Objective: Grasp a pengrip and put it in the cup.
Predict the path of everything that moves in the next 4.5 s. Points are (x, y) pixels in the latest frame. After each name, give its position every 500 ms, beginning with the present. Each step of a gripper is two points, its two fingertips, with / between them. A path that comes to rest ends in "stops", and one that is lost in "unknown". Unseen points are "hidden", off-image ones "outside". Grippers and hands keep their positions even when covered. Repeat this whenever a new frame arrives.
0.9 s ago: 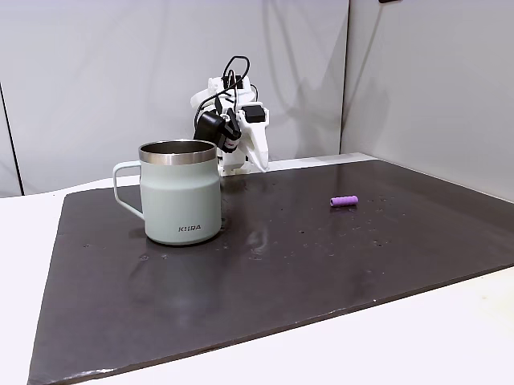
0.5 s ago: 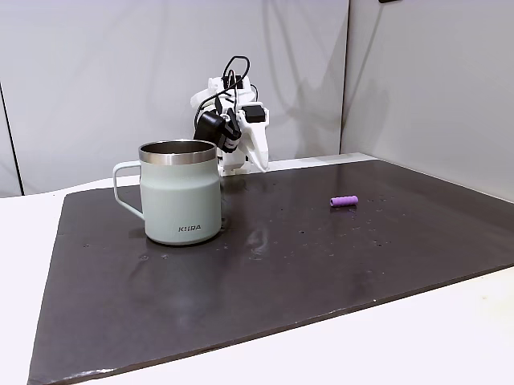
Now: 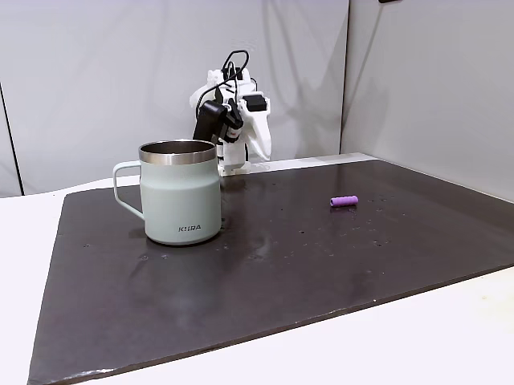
purple pen grip: (344, 201) (344, 201) (344, 201) (344, 201) (344, 201) (344, 201) (341, 198) (321, 157) (266, 127) (194, 119)
white robot gripper: (268, 160)/(266, 159) (282, 135)/(279, 133) (311, 151)/(307, 147) (340, 167)/(334, 161) (345, 197)/(336, 187) (346, 208)/(338, 197) (342, 203)/(337, 197) (321, 160)/(318, 156) (266, 131)/(265, 128) (193, 123)/(195, 120)

